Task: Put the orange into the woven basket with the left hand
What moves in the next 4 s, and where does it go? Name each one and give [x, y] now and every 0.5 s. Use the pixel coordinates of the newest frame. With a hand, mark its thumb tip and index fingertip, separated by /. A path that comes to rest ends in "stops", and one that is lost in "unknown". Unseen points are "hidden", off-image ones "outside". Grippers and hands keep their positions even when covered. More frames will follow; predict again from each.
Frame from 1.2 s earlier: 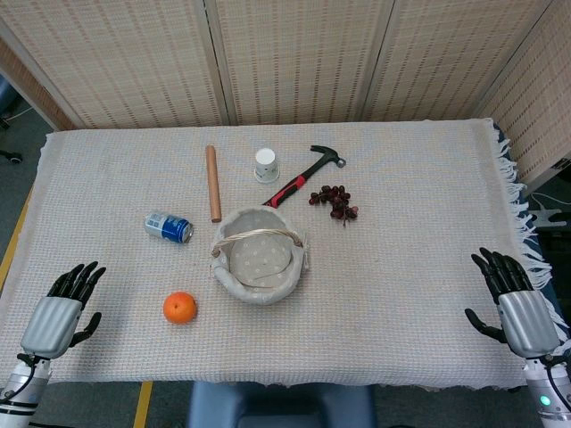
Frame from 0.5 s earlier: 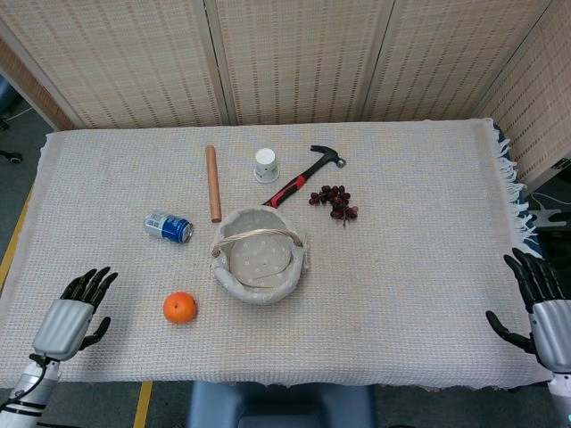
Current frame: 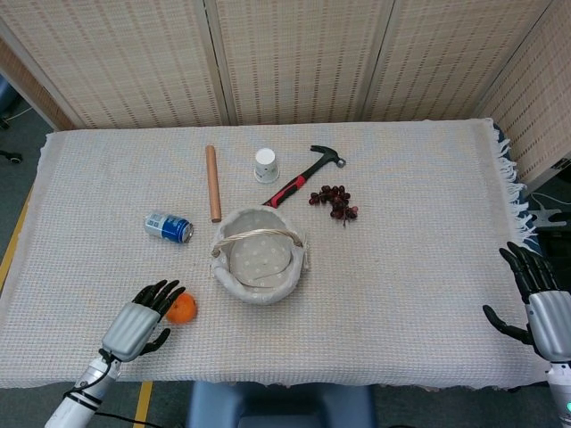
orange: [179, 308] [179, 308] [180, 304] [154, 279] [153, 254] [217, 266] [236, 260] [237, 255] [244, 251]
left robot hand: [168, 330]/[185, 288] [179, 328]/[196, 287] [183, 320]/[195, 280] [161, 294]/[167, 264] [161, 270]/[162, 236] [222, 283]/[228, 249] [241, 277]/[248, 241] [235, 276]/[243, 235] [231, 277]/[240, 234]
right robot hand: [484, 307]/[500, 249] [480, 308]/[493, 251] [476, 309]/[487, 252] [474, 312]/[482, 255] [473, 313]/[480, 255] [472, 313]/[478, 256] stops

